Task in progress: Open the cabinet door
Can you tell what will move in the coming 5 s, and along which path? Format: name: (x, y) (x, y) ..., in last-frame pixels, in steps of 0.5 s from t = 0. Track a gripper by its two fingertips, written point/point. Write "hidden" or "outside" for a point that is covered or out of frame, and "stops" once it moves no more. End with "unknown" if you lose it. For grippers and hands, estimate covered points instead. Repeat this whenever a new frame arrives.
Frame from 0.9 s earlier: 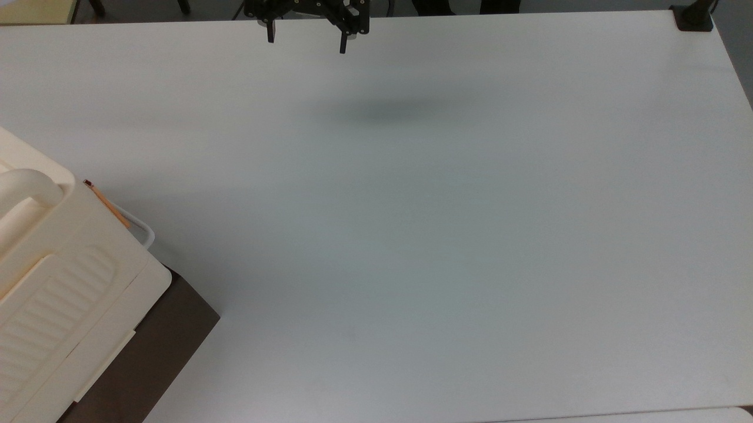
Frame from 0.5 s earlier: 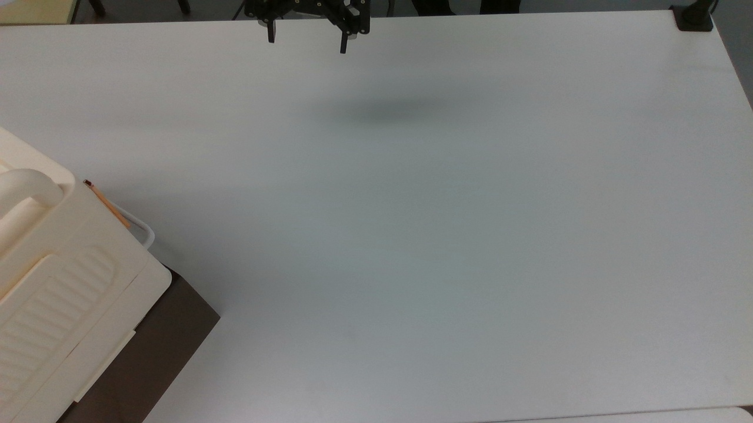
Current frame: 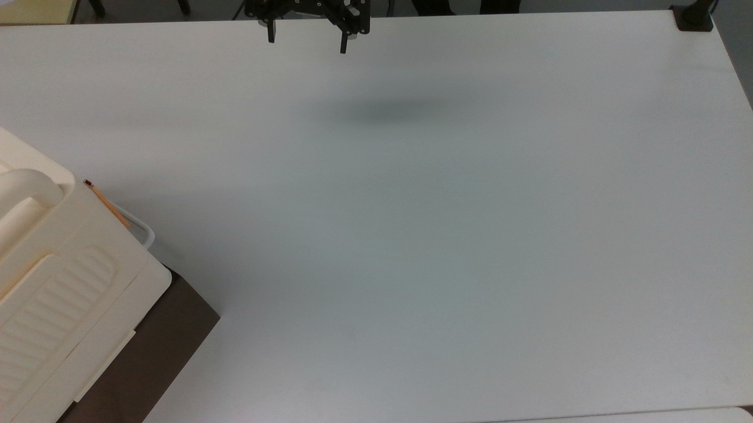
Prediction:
cream cabinet door with orange handle: (35, 162) (35, 162) (35, 162) (35, 162) (35, 162) (35, 162) (35, 162) (34, 165) (34, 167) (40, 164) (53, 150)
gripper: (277, 39)/(343, 48) (273, 59)/(340, 73) (216, 115)/(281, 140) (121, 141)/(183, 174) (90, 157)/(148, 189) (73, 173)/(122, 200) (82, 190)/(121, 211) (81, 196)/(110, 212) (92, 203)/(102, 208) (100, 197)/(110, 202) (145, 147)/(164, 157)

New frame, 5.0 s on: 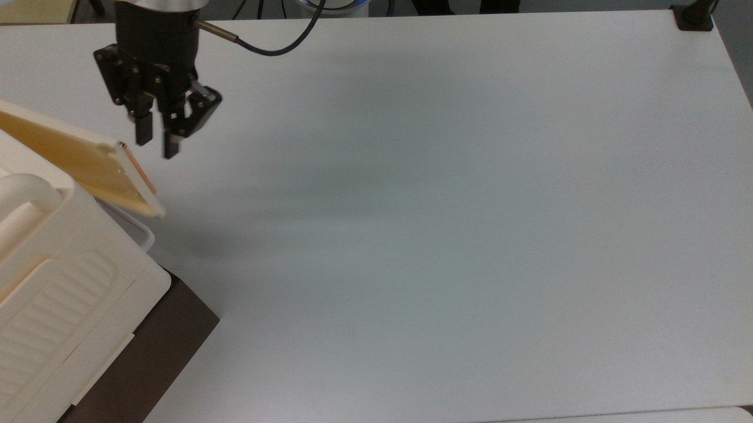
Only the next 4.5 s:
cream cabinet door with orange handle: (54, 149) (57, 142) (58, 140) (58, 140) (58, 140) (64, 108) (54, 80) (35, 57) (8, 46) (11, 45)
gripper: (149, 143)/(172, 155) (203, 78)/(272, 98) (172, 77)/(249, 97) (96, 122)/(173, 144) (65, 141)/(138, 166) (84, 137)/(159, 161) (97, 78)/(173, 92) (77, 43)/(149, 58) (133, 57)/(203, 69) (249, 62)/(317, 69)

